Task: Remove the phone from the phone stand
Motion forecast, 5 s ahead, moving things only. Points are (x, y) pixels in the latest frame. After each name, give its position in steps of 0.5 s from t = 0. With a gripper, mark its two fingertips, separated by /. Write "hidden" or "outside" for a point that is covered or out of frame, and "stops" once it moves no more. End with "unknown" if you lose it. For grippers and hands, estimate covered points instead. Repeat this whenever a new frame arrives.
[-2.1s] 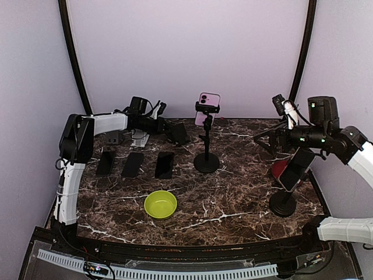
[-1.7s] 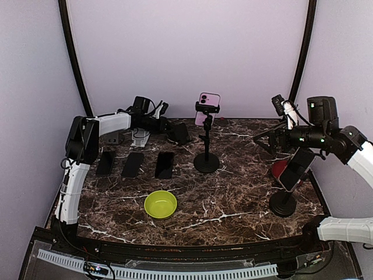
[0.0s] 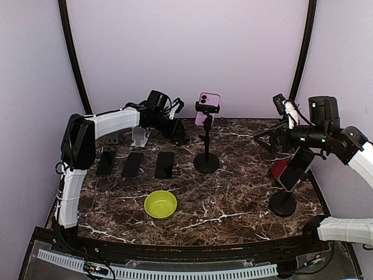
small black folding phone stand: (177, 135) (177, 136) (177, 136) (176, 137) (173, 138) (168, 138) stops
robot's left gripper: (179, 130)/(183, 131) (181, 142)/(184, 143) (184, 140)/(187, 142) (180, 143)/(183, 144) (174, 144)/(177, 145) (165, 143)/(171, 147) (156, 127)/(174, 133) (153, 124)/(174, 124) (155, 131)/(174, 131) (156, 135)/(175, 135) (159, 132)/(174, 133)

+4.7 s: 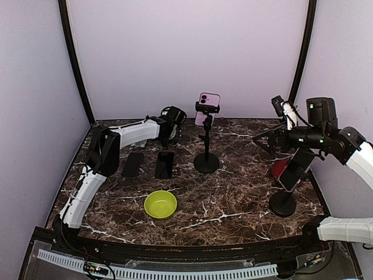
robot's left gripper: (157, 134)/(175, 134) (160, 132)/(174, 133) (162, 134)/(176, 135) (162, 135)/(180, 136) (161, 124)/(180, 125) (152, 116)/(172, 116) (165, 124)/(185, 129) (192, 136)/(209, 146) (200, 129)/(215, 136) (203, 129)/(214, 133) (207, 129)/(212, 131)
robot's right gripper: (254, 139)/(270, 131) (254, 139)/(270, 131) (254, 139)/(270, 131) (254, 139)/(270, 131) (251, 134)/(267, 129) (237, 123)/(254, 120) (230, 115)/(249, 113) (238, 109)/(257, 108) (245, 115)/(264, 114) stops

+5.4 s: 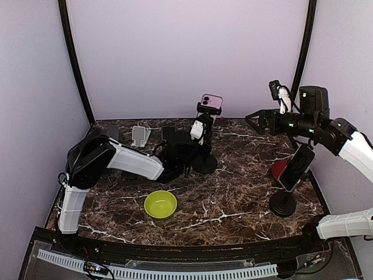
pink phone: (209, 111) (217, 119) (219, 129) (225, 140) (225, 151) (223, 159) stops
black pole phone stand with clamp and round base: (207, 141) (209, 150) (208, 164) (210, 174) (208, 182) (208, 188) stops
robot's left gripper: (209, 132)/(211, 133) (213, 140)/(215, 142) (212, 153)/(212, 155) (216, 163)/(214, 165) (214, 174)/(212, 176) (214, 180)/(211, 182) (219, 173)/(208, 186) (221, 159)/(208, 180) (212, 150)/(203, 176) (186, 129)/(192, 159) (168, 123)/(182, 152)
robot's right gripper: (247, 118)/(265, 116) (251, 117)/(269, 113) (260, 112)/(278, 106) (255, 121)/(268, 112) (255, 125)/(266, 114) (254, 127)/(265, 116) (252, 129)/(263, 117) (251, 130)/(261, 118) (246, 135)/(253, 122) (237, 143)/(242, 128) (237, 141)/(241, 126)

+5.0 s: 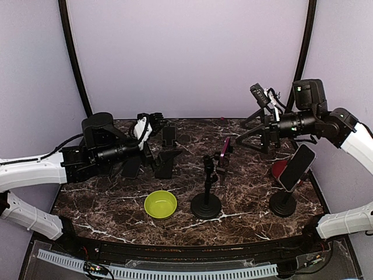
robot's left gripper: (168, 122)/(182, 152) (169, 129)/(187, 162) (167, 139)/(184, 172) (173, 144)/(188, 179) (181, 153)/(192, 187) (198, 178)/(199, 196) (211, 172)/(212, 182) (214, 164)/(215, 171) (217, 160)/(217, 168) (219, 159)/(220, 166) (220, 162)/(220, 166)
robot's right gripper: (237, 141)/(240, 126) (235, 146)/(241, 130) (224, 156)/(237, 136) (216, 165)/(231, 143) (215, 161)/(230, 141) (216, 159)/(229, 142) stops

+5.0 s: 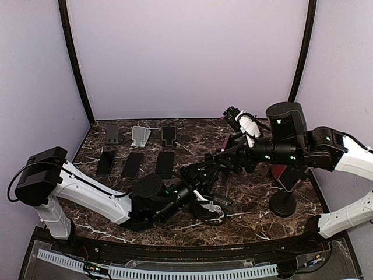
pink phone: (225, 159) (224, 161) (224, 163) (226, 162) (226, 159) (226, 155) (226, 152) (224, 147) (221, 122) (217, 94) (209, 97)
robot's left gripper: (220, 163)/(220, 167) (216, 165)/(217, 170) (211, 167)/(212, 171) (212, 166)/(213, 171) (213, 164)/(214, 169) (214, 165)/(214, 169) (211, 164)/(213, 175) (201, 176)/(204, 193) (174, 143)/(190, 175) (165, 108)/(183, 130) (188, 99)/(201, 114)
robot's right gripper: (216, 157)/(229, 141) (216, 158)/(228, 142) (217, 162)/(228, 145) (218, 163)/(227, 146) (215, 167)/(222, 149) (221, 154)/(226, 135) (222, 150)/(226, 131) (222, 144)/(227, 126) (216, 115)/(225, 102) (210, 76)/(227, 73) (203, 81)/(222, 78)

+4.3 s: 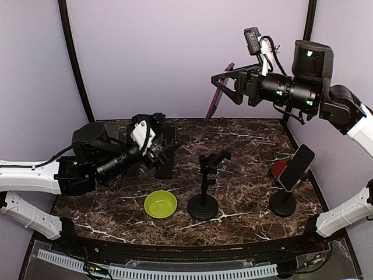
pink phone: (220, 93) (212, 96) (204, 99) (201, 100) (198, 101) (189, 103) (173, 104) (176, 125) (179, 144) (187, 154) (191, 156)
robot's left gripper: (165, 117)/(183, 142) (180, 98)/(194, 114) (198, 101)/(207, 112) (202, 99)/(207, 104) (202, 98)/(203, 100) (185, 107)/(187, 108) (170, 108)/(171, 108) (172, 129)/(173, 129) (176, 147)/(178, 147) (185, 157)/(186, 156) (189, 158)/(190, 158)
robot's right gripper: (213, 79)/(229, 73) (203, 82)/(222, 79) (201, 79)/(220, 77) (199, 81)/(218, 79) (199, 80)/(218, 80) (209, 67)/(233, 68) (228, 68)/(252, 68) (238, 87)/(260, 85) (245, 96)/(266, 94) (242, 100)/(262, 97) (228, 79)/(245, 83)

